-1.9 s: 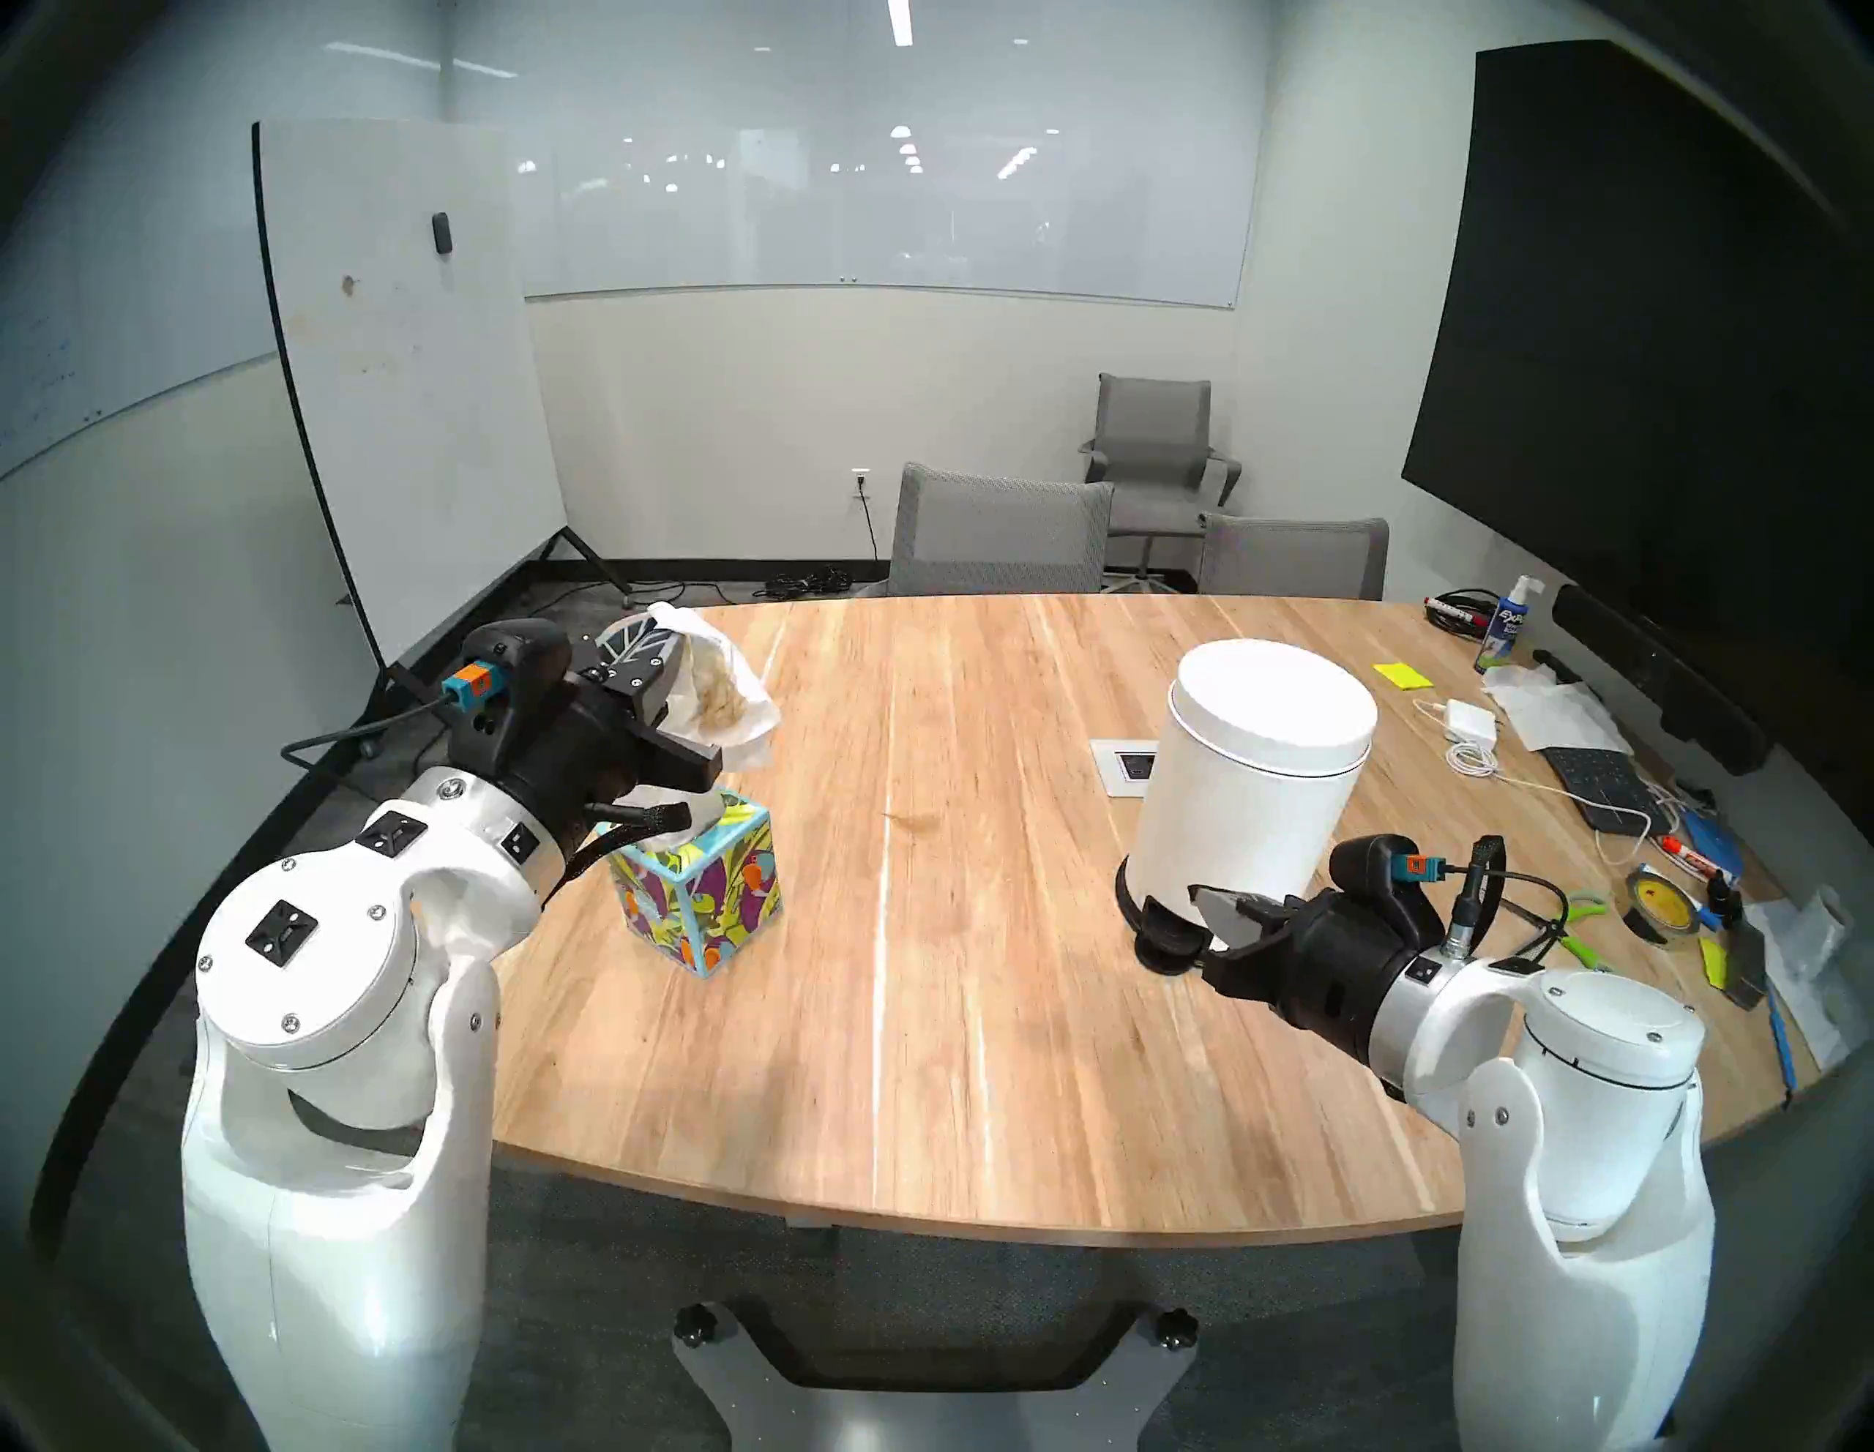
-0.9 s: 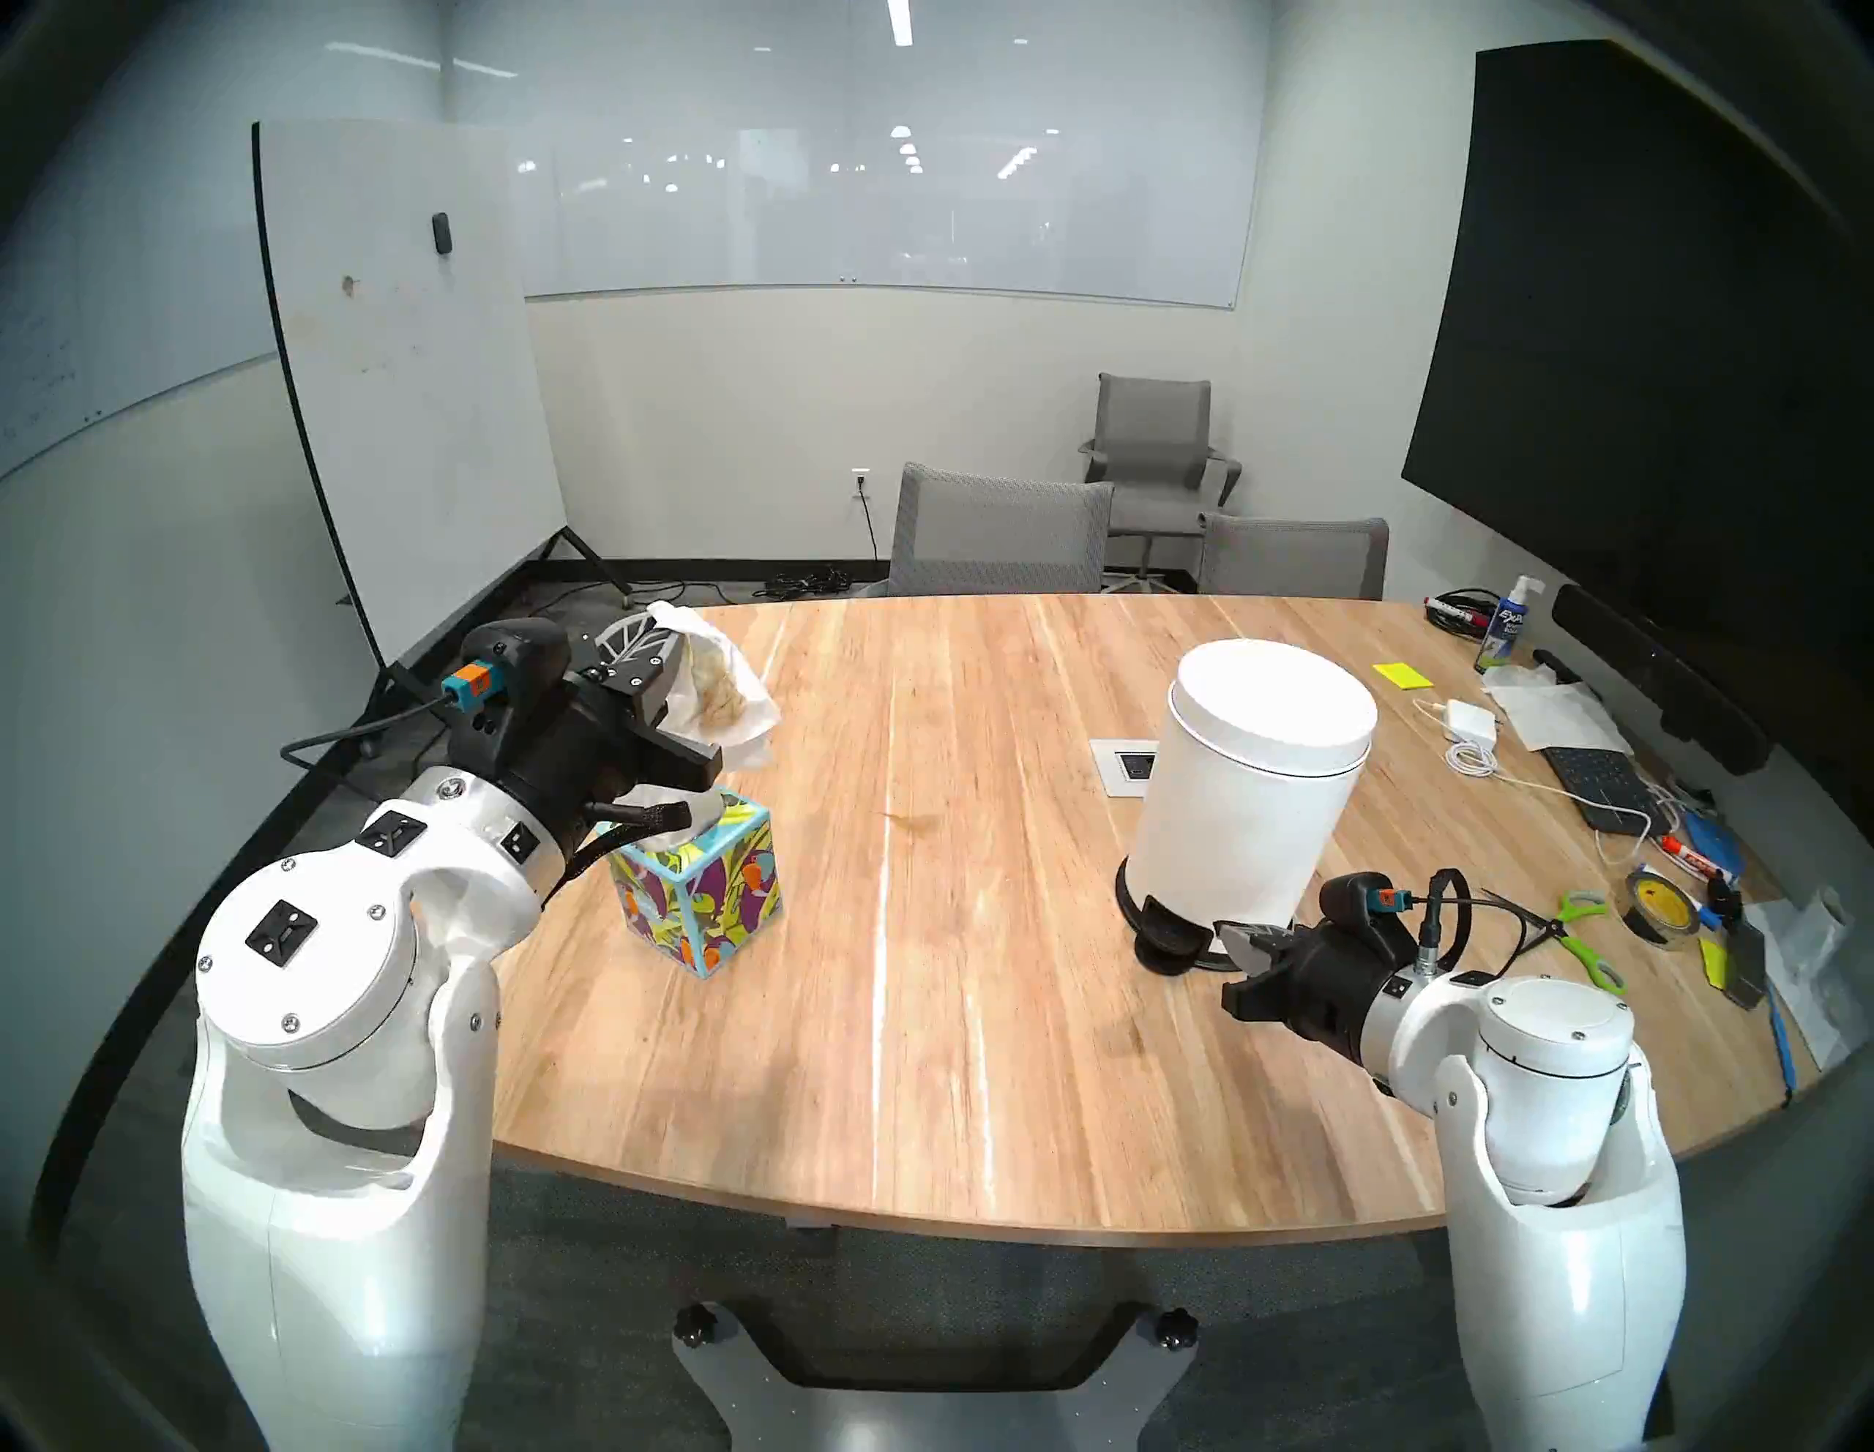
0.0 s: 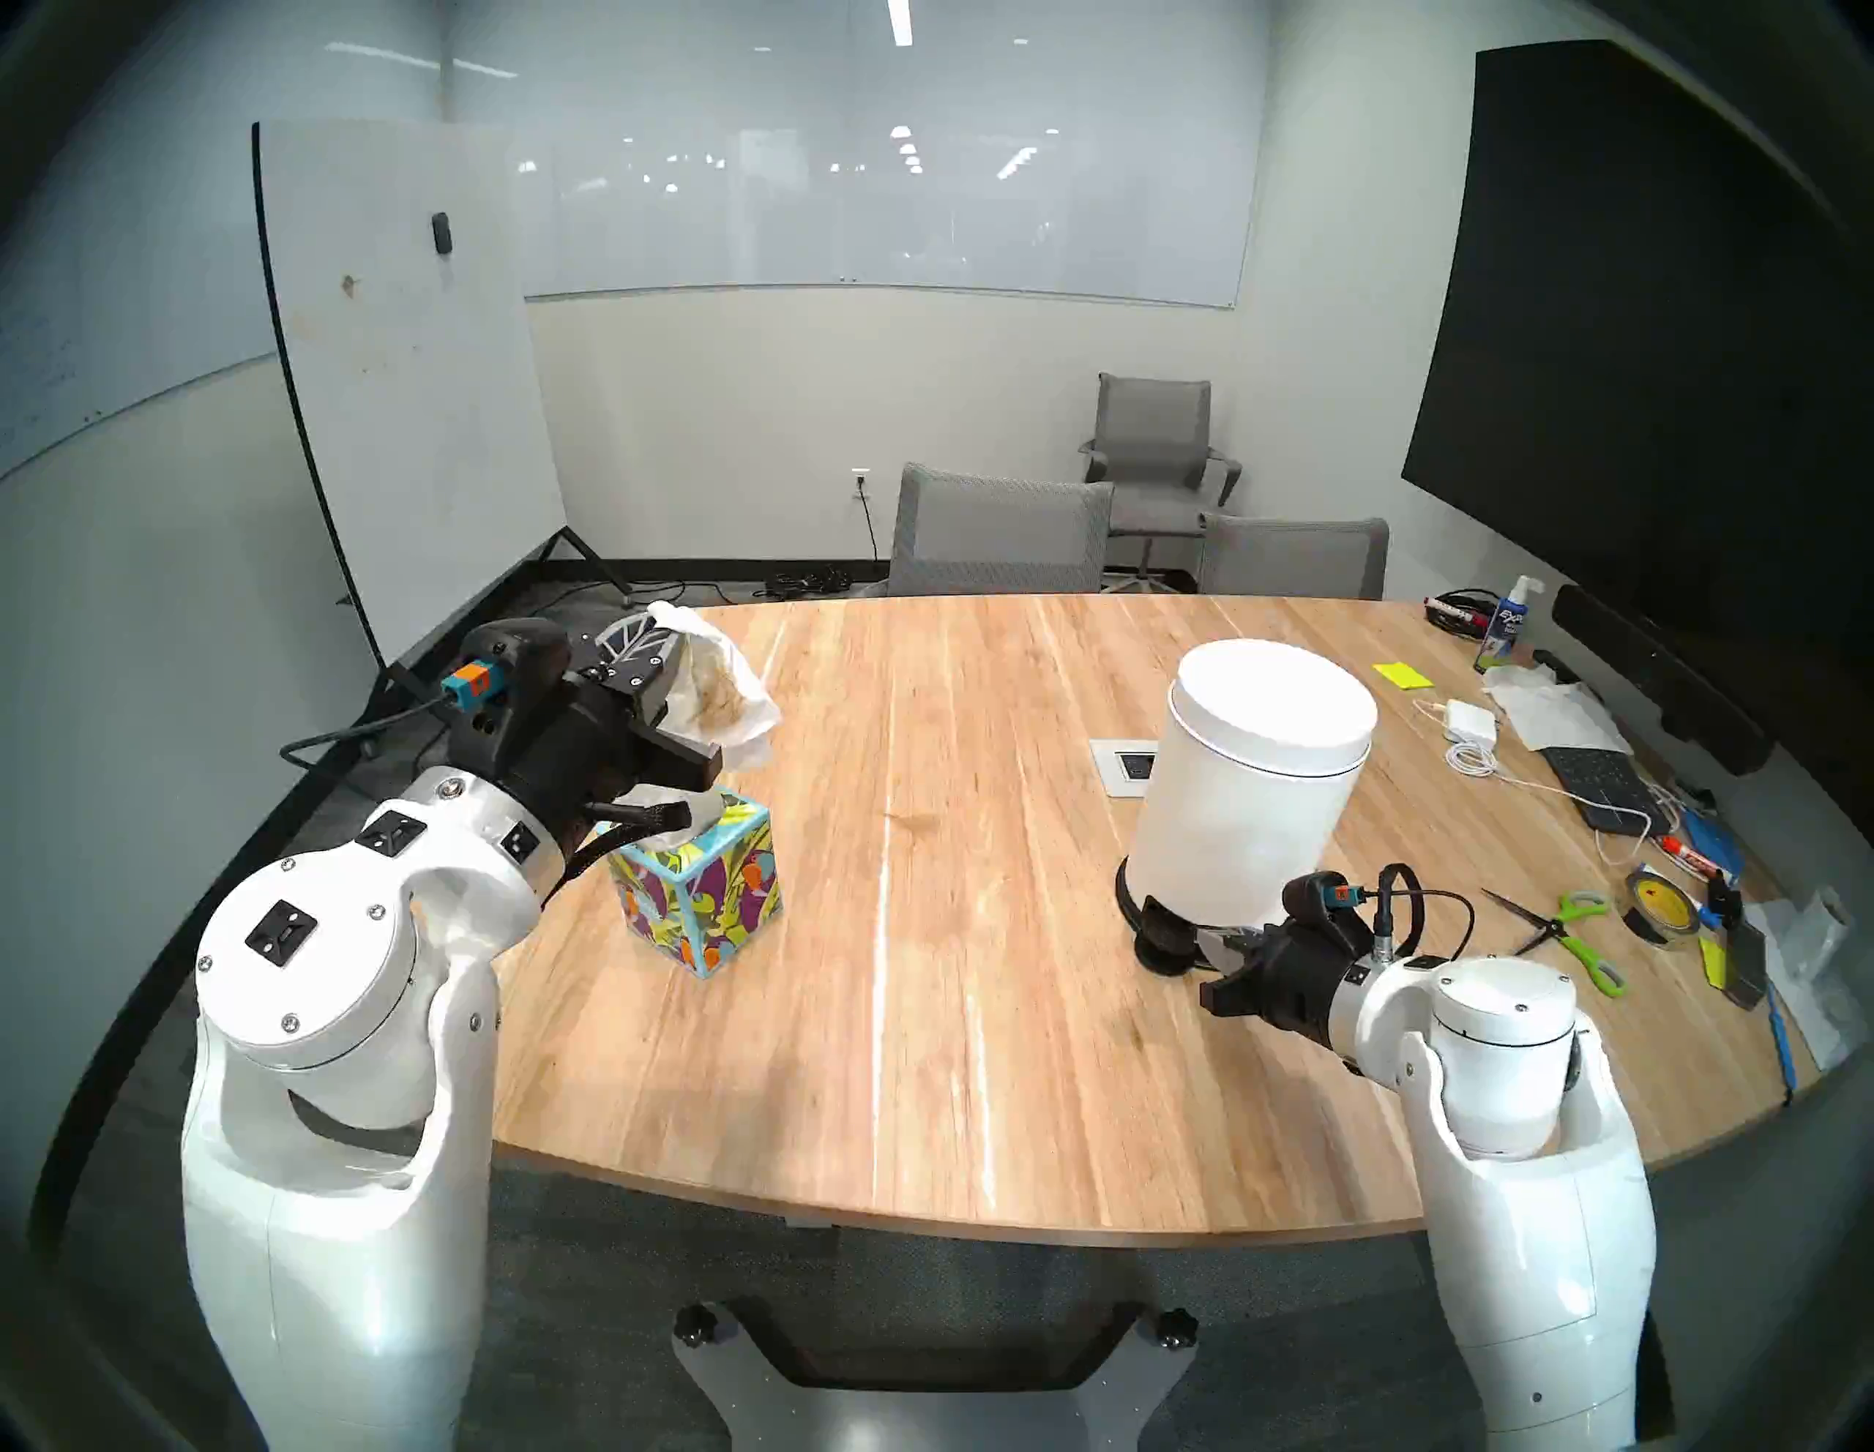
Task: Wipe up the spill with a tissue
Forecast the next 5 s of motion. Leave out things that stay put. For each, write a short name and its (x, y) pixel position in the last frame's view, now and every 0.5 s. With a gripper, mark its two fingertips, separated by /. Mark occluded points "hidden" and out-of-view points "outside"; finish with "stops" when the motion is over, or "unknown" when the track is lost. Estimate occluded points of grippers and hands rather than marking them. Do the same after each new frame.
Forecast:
white pedal trash can: (1245, 799) (1245, 799) (1245, 799) (1245, 799) (1245, 799) (1245, 797) (1261, 756) stops
robot's right gripper: (1198, 932)/(1195, 933) (1185, 935)/(1183, 936) (1185, 926)/(1182, 927) (1172, 926)/(1169, 927) (1177, 931)/(1174, 932) (1175, 930)/(1173, 931) (1167, 936)/(1165, 937) stops

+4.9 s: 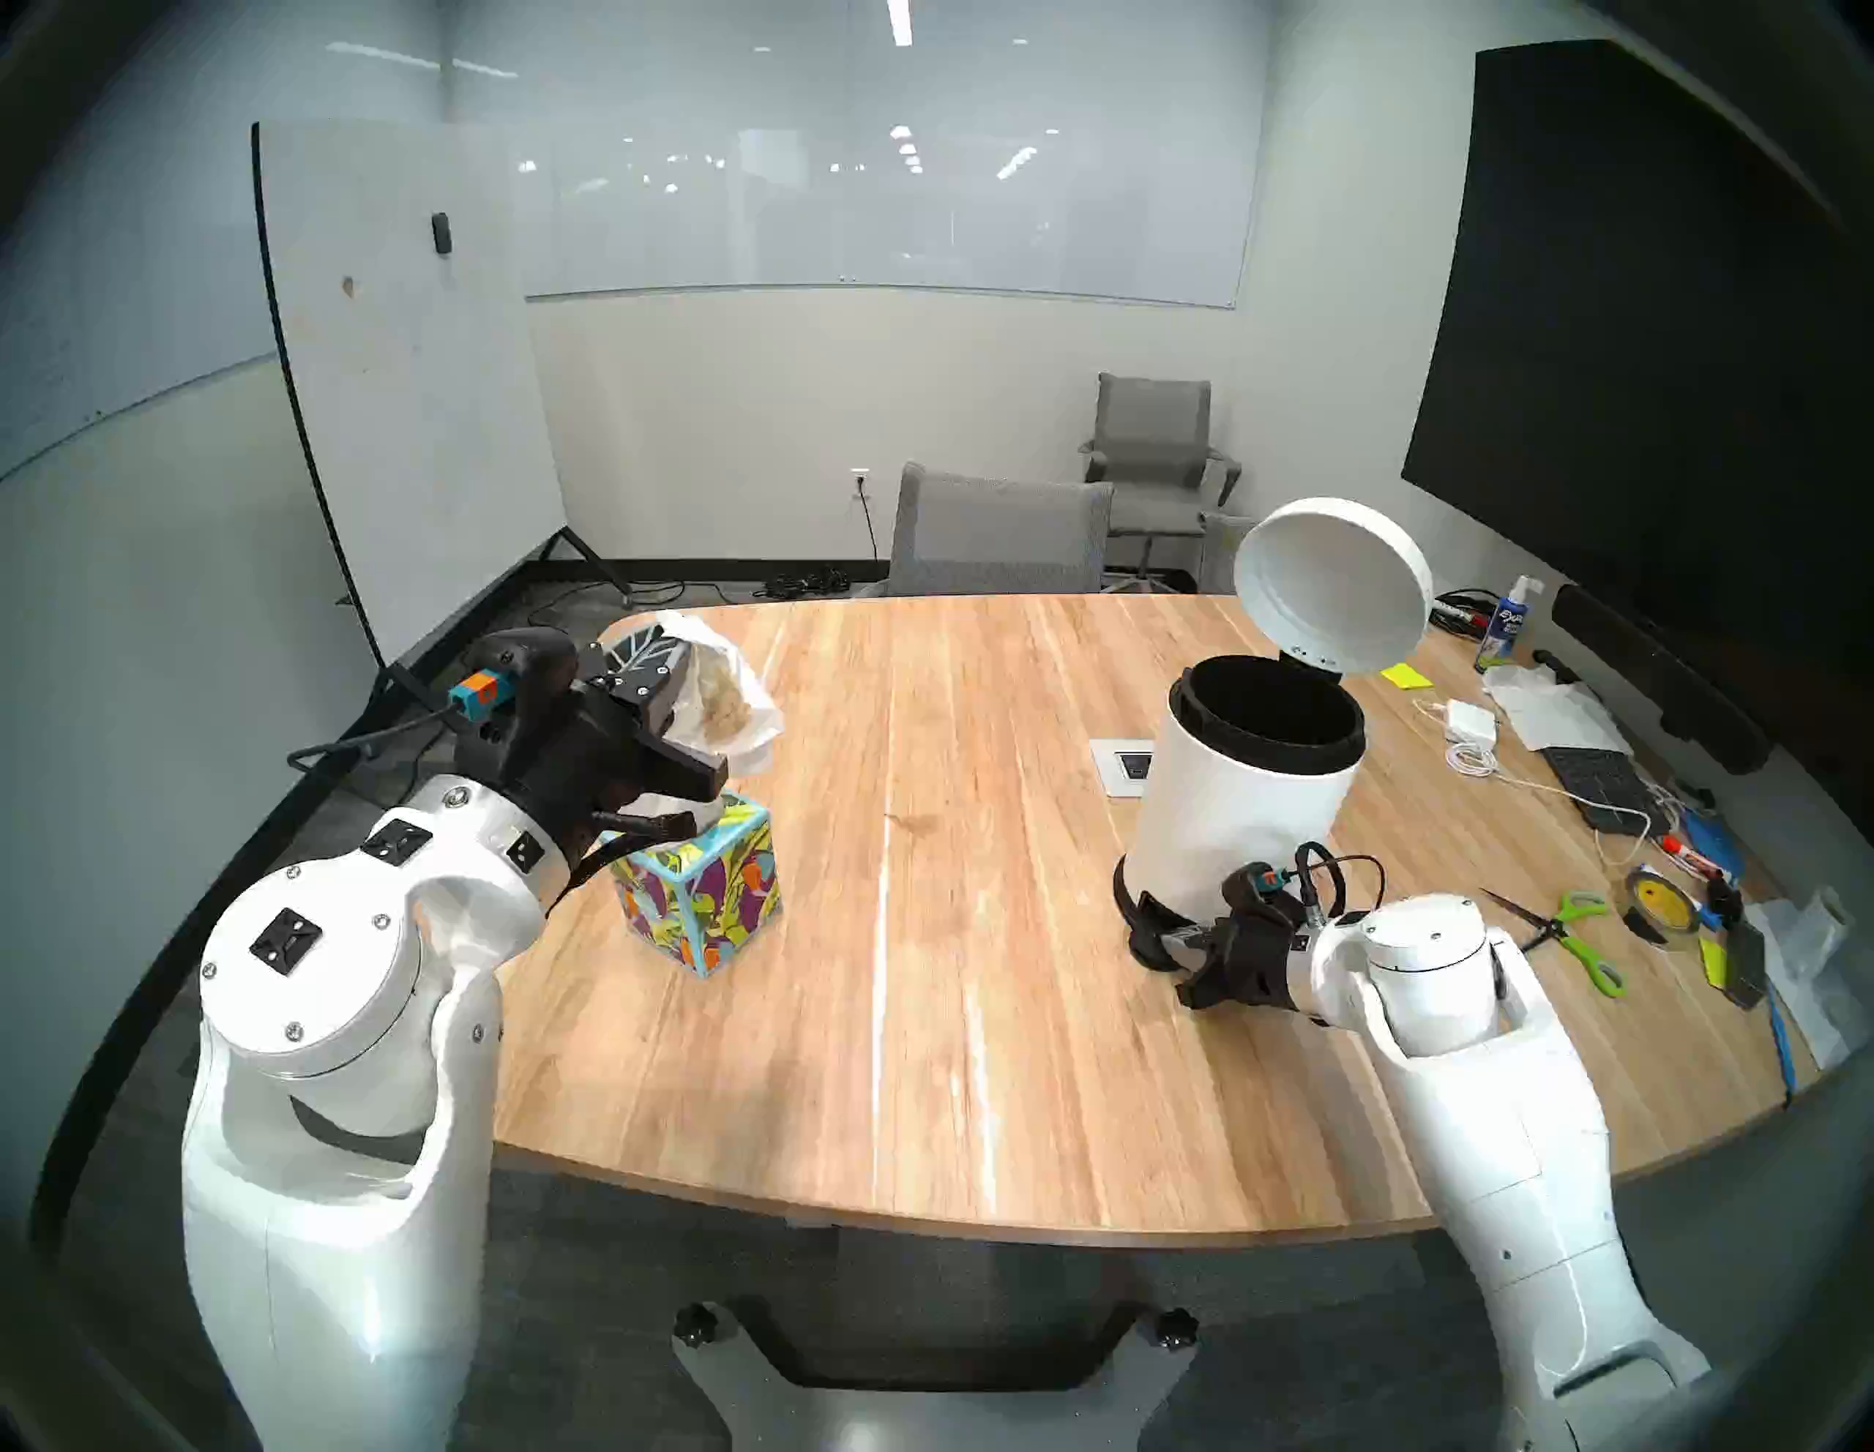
stained white tissue: (714, 697) (770, 706) (865, 733) (960, 761) (1059, 782) (1157, 804) (1218, 768) (1257, 732) (1285, 720) hidden hidden
robot's left gripper: (687, 617)/(691, 618) (749, 625)/(753, 627) (845, 644)/(850, 646) (957, 687)/(961, 689) (1035, 708)/(1039, 710) (1170, 744)/(1174, 747) (1214, 697)/(1219, 700) (1244, 656)/(1248, 658) (1270, 647)/(1274, 649) (1282, 629)/(1286, 630) (1295, 590)/(1299, 592)

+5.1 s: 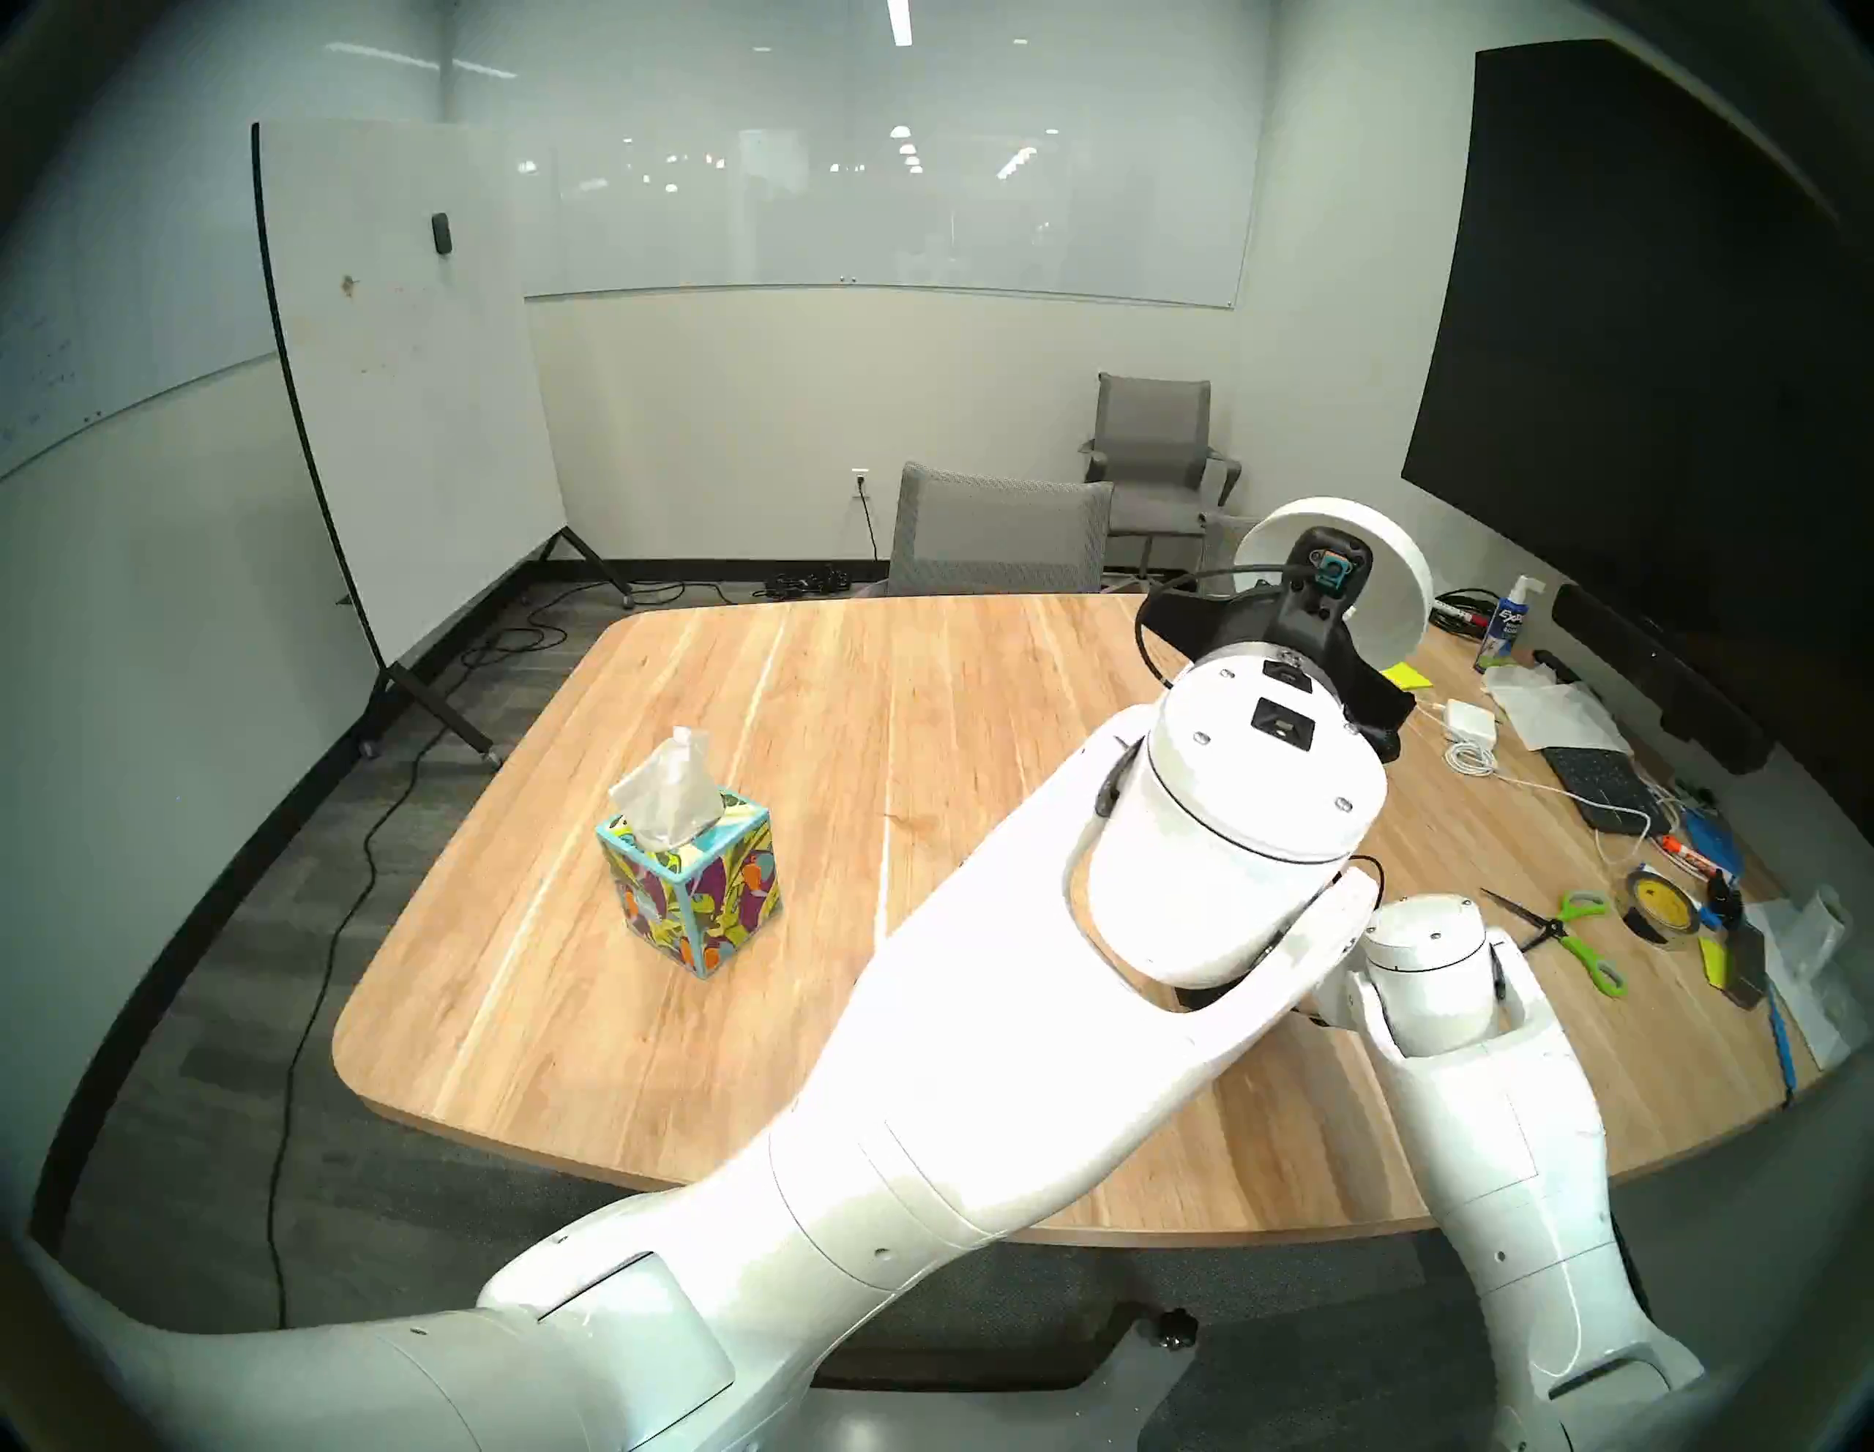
robot's left gripper: (1300, 587)/(1304, 588) (1328, 582)/(1333, 583) (1331, 592)/(1335, 594) (1324, 578)/(1328, 580) (1337, 561)/(1341, 563) (1346, 564)/(1350, 565) (1348, 576)/(1352, 577) (1312, 633)/(1315, 634) (1292, 652)/(1295, 653) (1303, 660)/(1306, 662) (1291, 673)/(1294, 675)

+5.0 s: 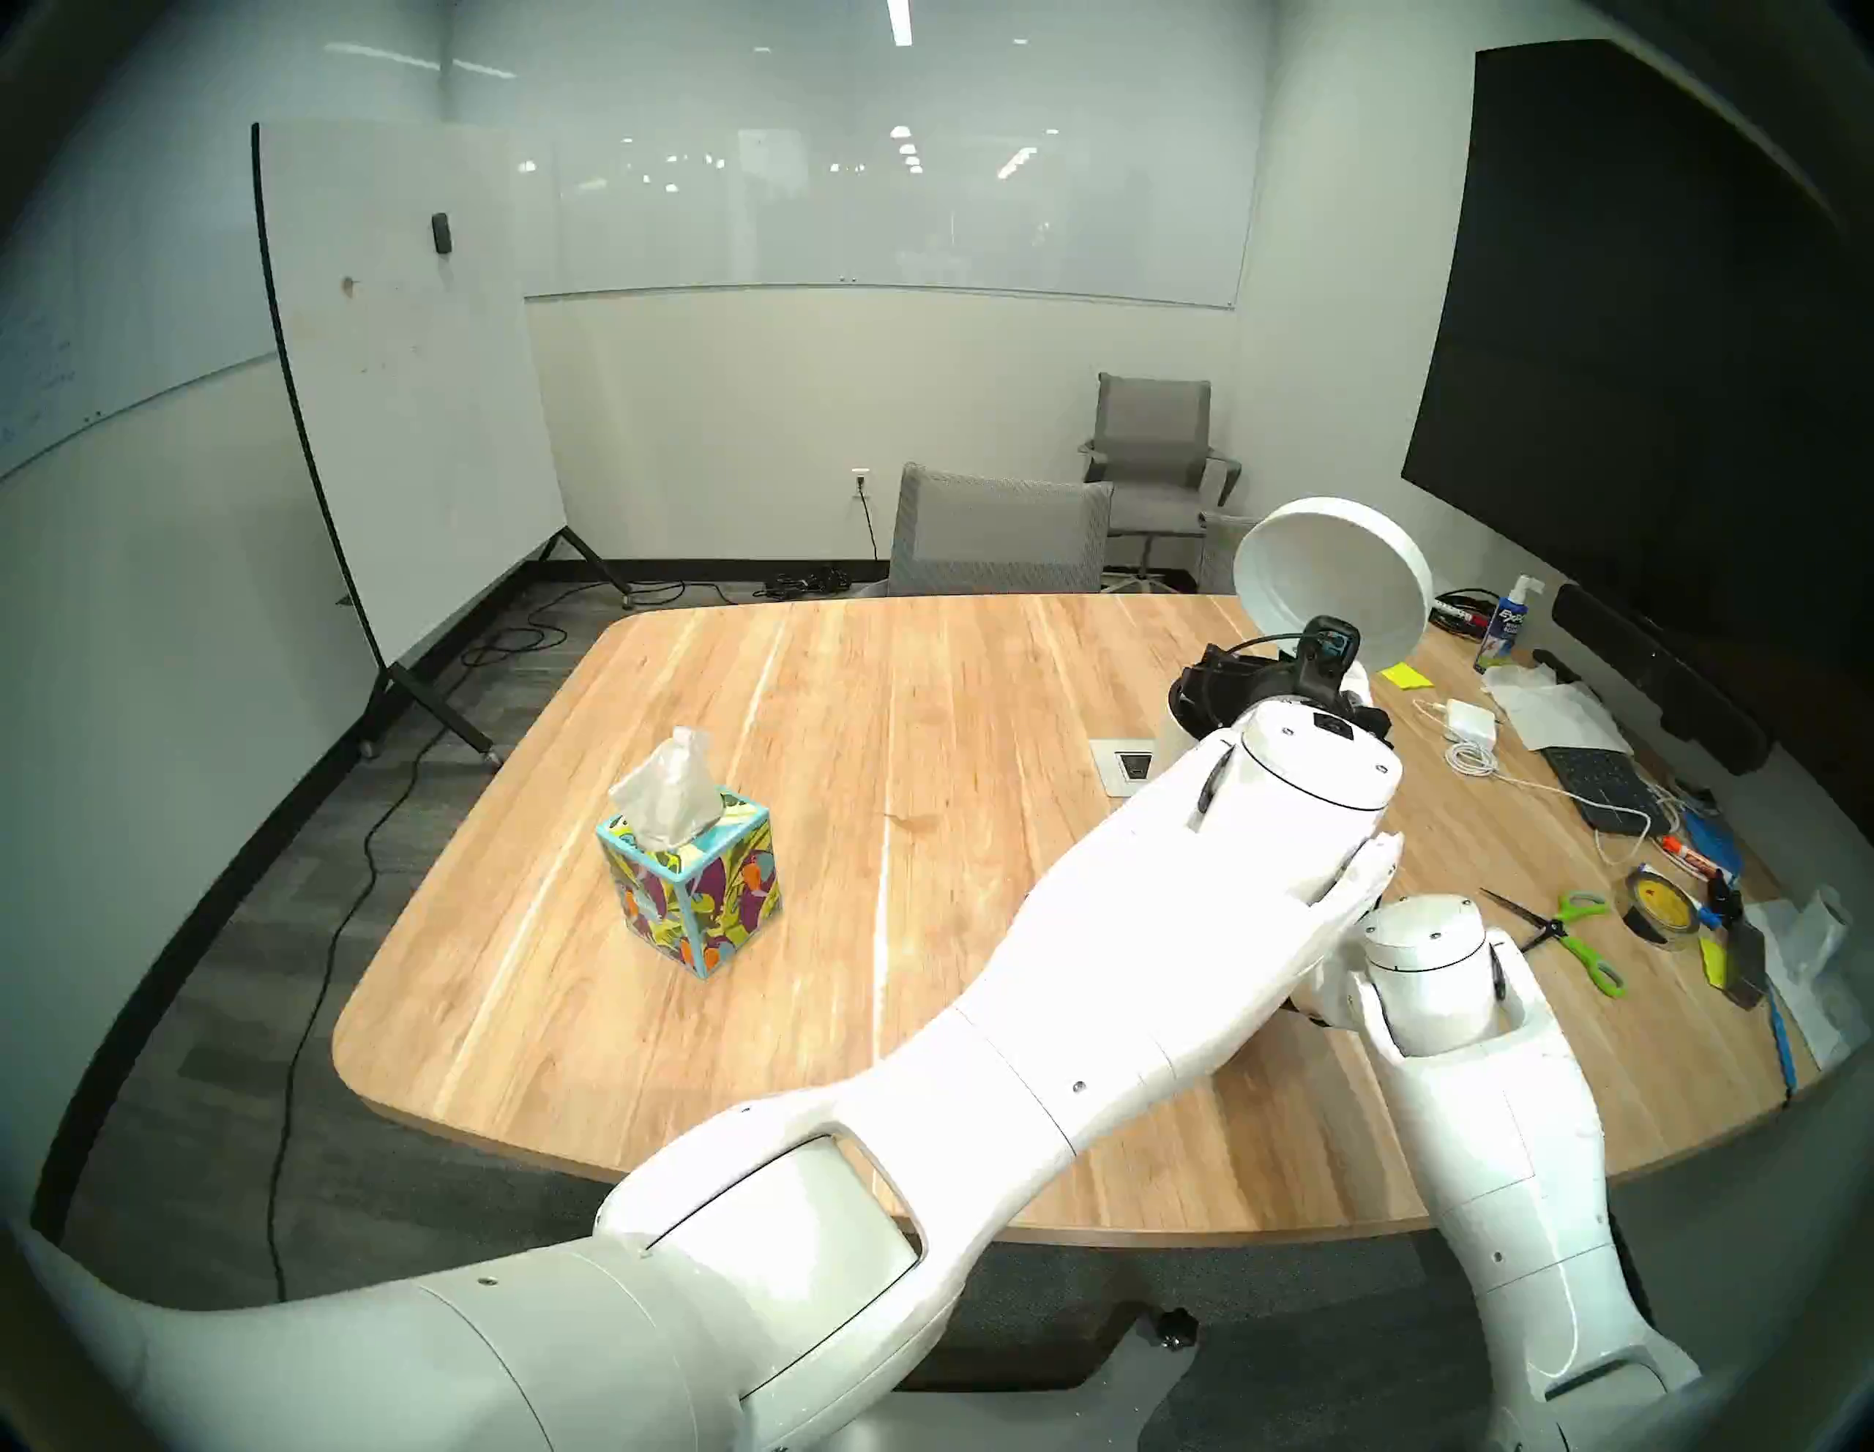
robot's left gripper: (1291, 673)/(1295, 675) (1242, 632)/(1335, 664) (1257, 635)/(1274, 641) (1205, 626)/(1298, 655) (1208, 656)/(1303, 683) (1203, 637)/(1298, 663) (1228, 640)/(1284, 656) (1263, 651)/(1274, 654) (1202, 674)/(1300, 695) (1184, 672)/(1280, 685) (1211, 625)/(1317, 639)

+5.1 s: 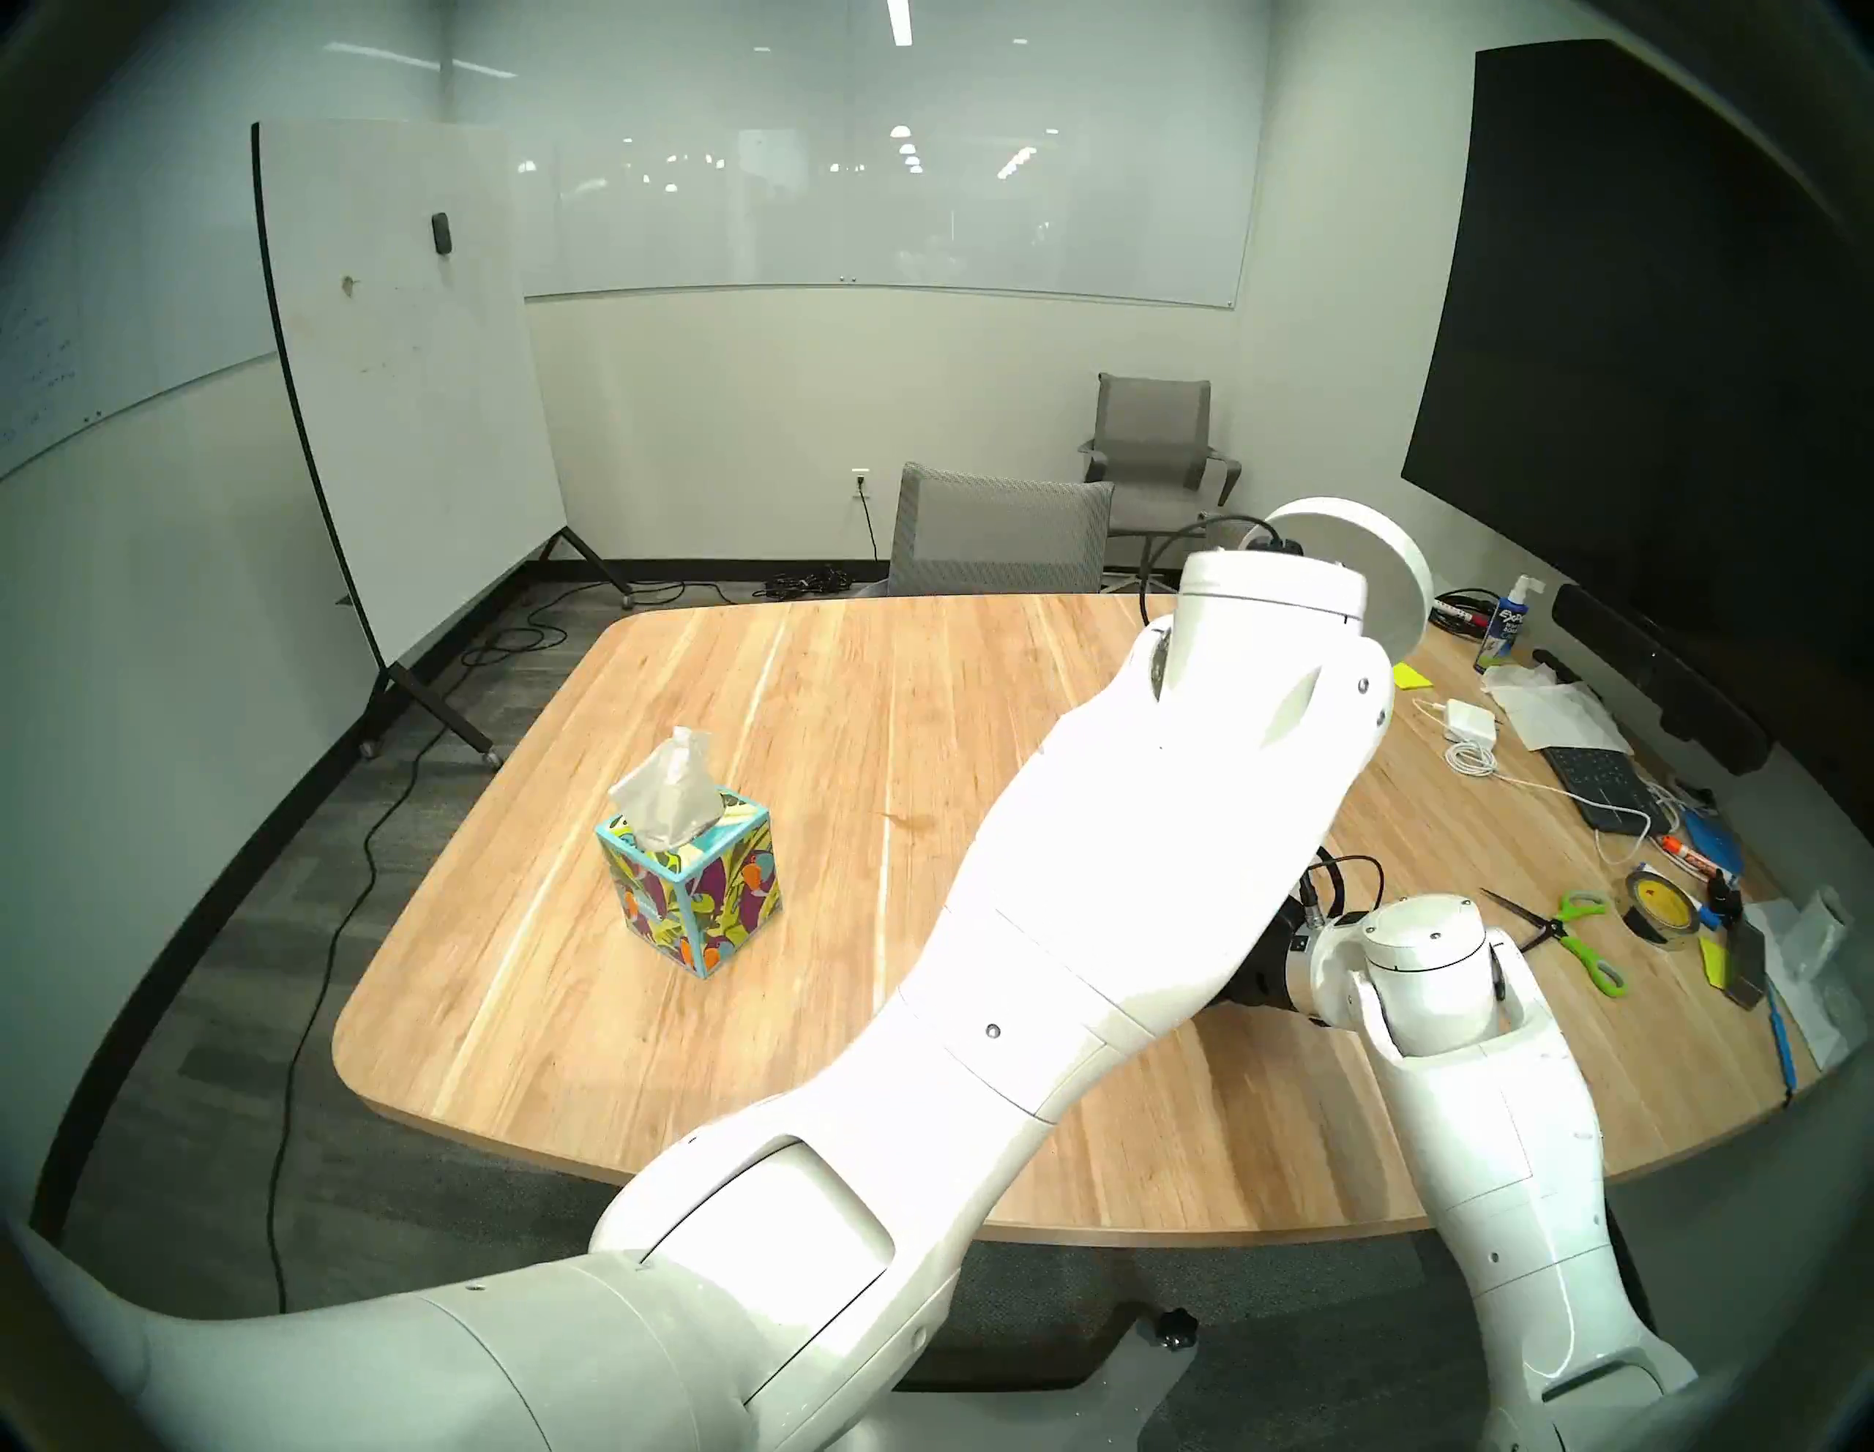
robot's left gripper: (1204, 666)/(1307, 684) (1170, 666)/(1270, 683) (1144, 562)/(1251, 579) (1006, 566)/(1110, 585) (902, 626)/(1006, 649) (848, 662)/(942, 685) (800, 636)/(896, 655) (789, 661)/(883, 682) stops

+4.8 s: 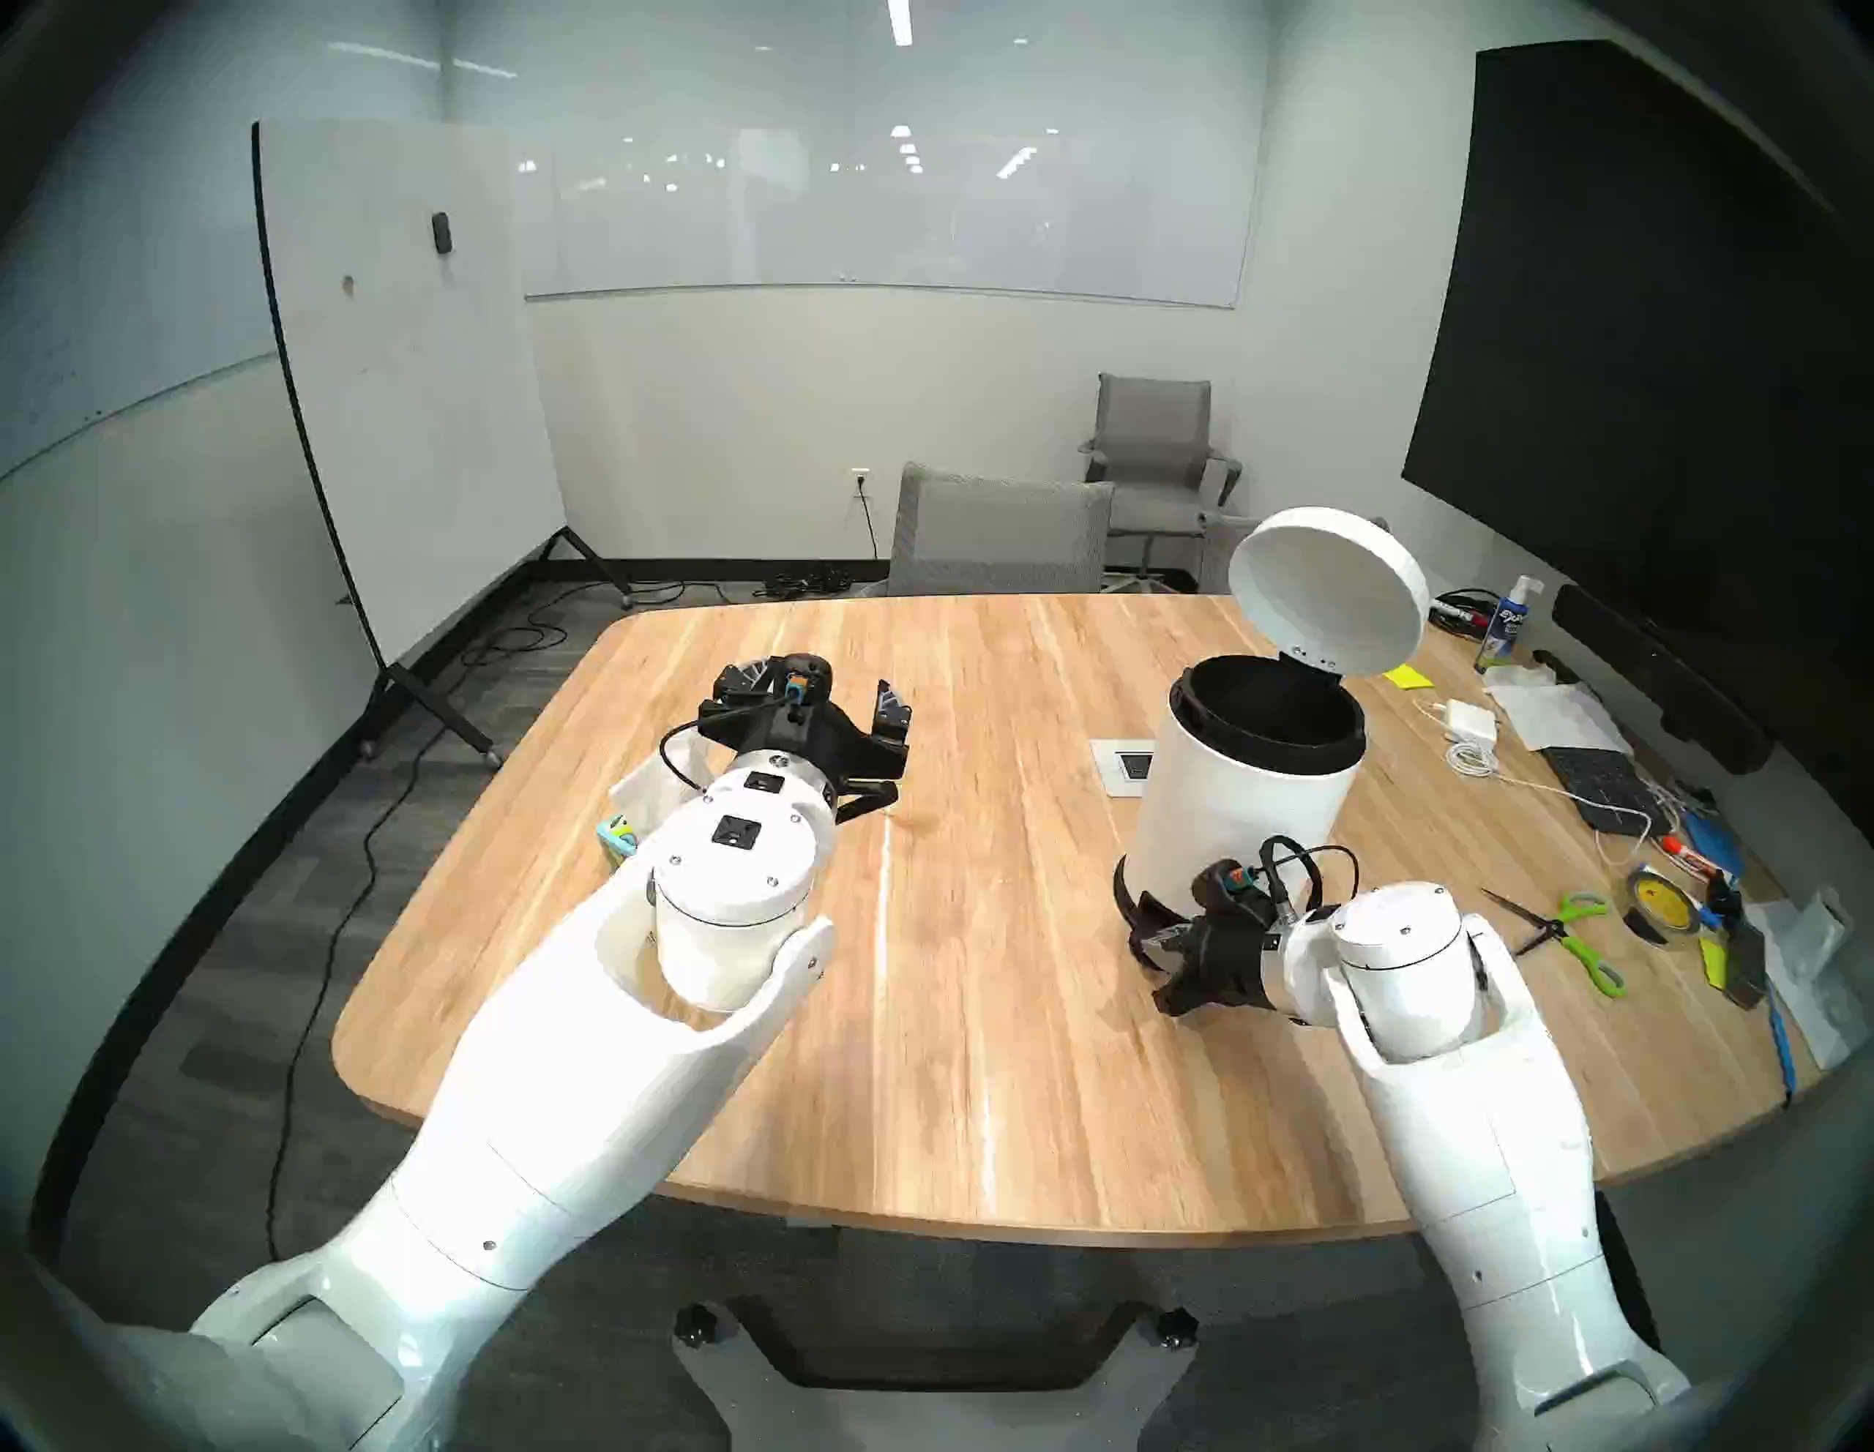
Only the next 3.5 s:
white pedal trash can: (1262, 752) (1256, 767) (1253, 773) (1251, 779) (1248, 786) stops
robot's right gripper: (1142, 940)/(1141, 941) (1158, 877)/(1156, 878) (1114, 846)/(1111, 848) (1059, 776)/(1057, 778) (1057, 688)/(1054, 689) (1064, 625)/(1061, 626) (1094, 583)/(1068, 596) (1125, 564)/(1038, 606)

